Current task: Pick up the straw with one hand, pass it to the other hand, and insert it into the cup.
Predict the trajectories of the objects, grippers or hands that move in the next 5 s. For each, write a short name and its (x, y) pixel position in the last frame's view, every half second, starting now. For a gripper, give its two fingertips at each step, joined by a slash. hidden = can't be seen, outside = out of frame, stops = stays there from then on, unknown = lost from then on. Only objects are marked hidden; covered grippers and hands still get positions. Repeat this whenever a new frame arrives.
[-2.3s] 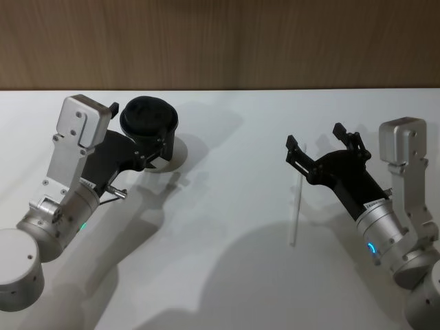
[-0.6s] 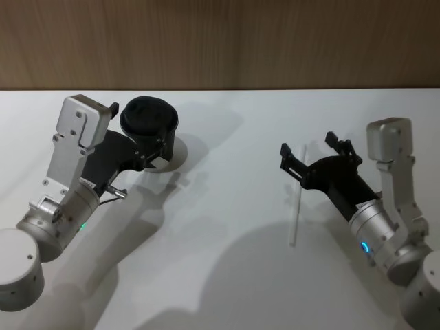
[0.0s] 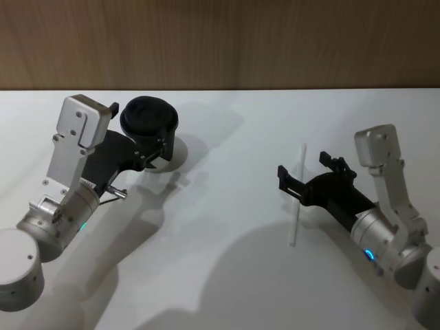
white straw: (298, 195) (298, 195) (298, 195) (298, 195) (298, 195) (298, 195) (298, 195) (296, 195) (294, 192) (294, 188) (287, 156)
robot's right gripper: (281, 169)/(322, 155) (287, 188)/(327, 172) (280, 203)/(319, 185) (279, 208)/(318, 191) (281, 211)/(320, 194) (286, 210)/(312, 199) (289, 214)/(303, 207) (291, 217)/(302, 212) (298, 215)/(305, 211) (307, 206)/(310, 204) (306, 180)/(307, 179)

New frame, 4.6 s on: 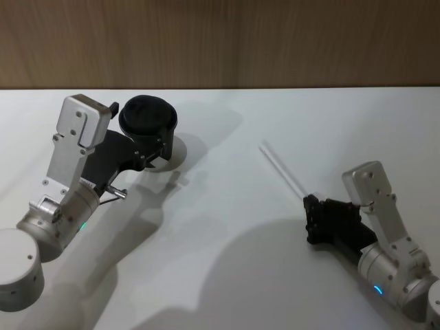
white straw: (294, 186) (285, 145) (275, 101) (263, 62) (243, 25) (228, 13) (219, 17) (209, 20) (205, 23) stops
robot's left gripper: (117, 106)/(162, 129) (117, 106)/(162, 129) (117, 106)/(162, 129) (117, 106)/(162, 129) (118, 104)/(164, 127) (122, 94)/(169, 114) (123, 76)/(167, 92) (129, 49)/(165, 61) (141, 29)/(170, 34) (161, 16)/(184, 12) (174, 6)/outside
robot's right gripper: (308, 201)/(310, 200) (303, 168)/(305, 167) (297, 129)/(298, 128) (285, 88)/(286, 87) (261, 44)/(262, 43) (243, 29)/(244, 28) (233, 38)/(235, 37) (227, 48)/(229, 47) (226, 51)/(227, 50) stops

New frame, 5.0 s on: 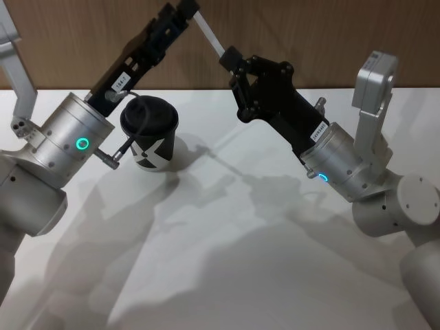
white straw: (204, 24) (204, 24) (203, 25) (203, 25) (193, 30) (183, 36) (170, 40) (149, 37) (143, 40) (142, 43) (144, 46)
robot's left gripper: (174, 6)/outside (189, 2)/outside outside outside outside (189, 3)/(190, 3) (165, 12)/(166, 12) (146, 12)/(148, 13) (145, 17)/(146, 17) (144, 23)/(145, 24) (146, 26)/(148, 26)
robot's right gripper: (225, 52)/(227, 51) (225, 52)/(227, 51) (225, 52)/(227, 51) (225, 52)/(227, 51) (217, 55)/(229, 44) (207, 63)/(237, 34) (204, 68)/(242, 32) stops

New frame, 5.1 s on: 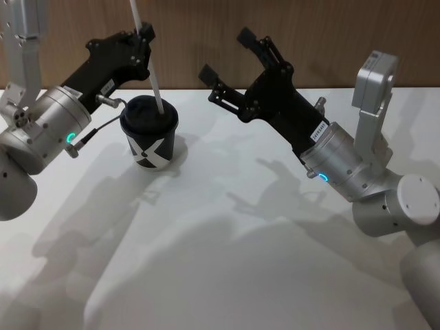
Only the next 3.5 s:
white straw: (145, 46) (147, 48) (148, 53) (152, 65) (159, 96) (164, 98) stops
robot's left gripper: (147, 27)/(149, 28) (149, 30)/(151, 30) (151, 36)/(153, 36) (156, 47)/(158, 48) (152, 55)/(171, 62) (133, 69)/(169, 82) (118, 84)/(158, 100) (114, 90)/(154, 108)
robot's right gripper: (204, 68)/(242, 32) (204, 68)/(242, 32) (204, 68)/(242, 32) (204, 68)/(242, 32) (204, 68)/(242, 32) (202, 74)/(240, 39) (202, 89)/(242, 54) (202, 96)/(243, 60)

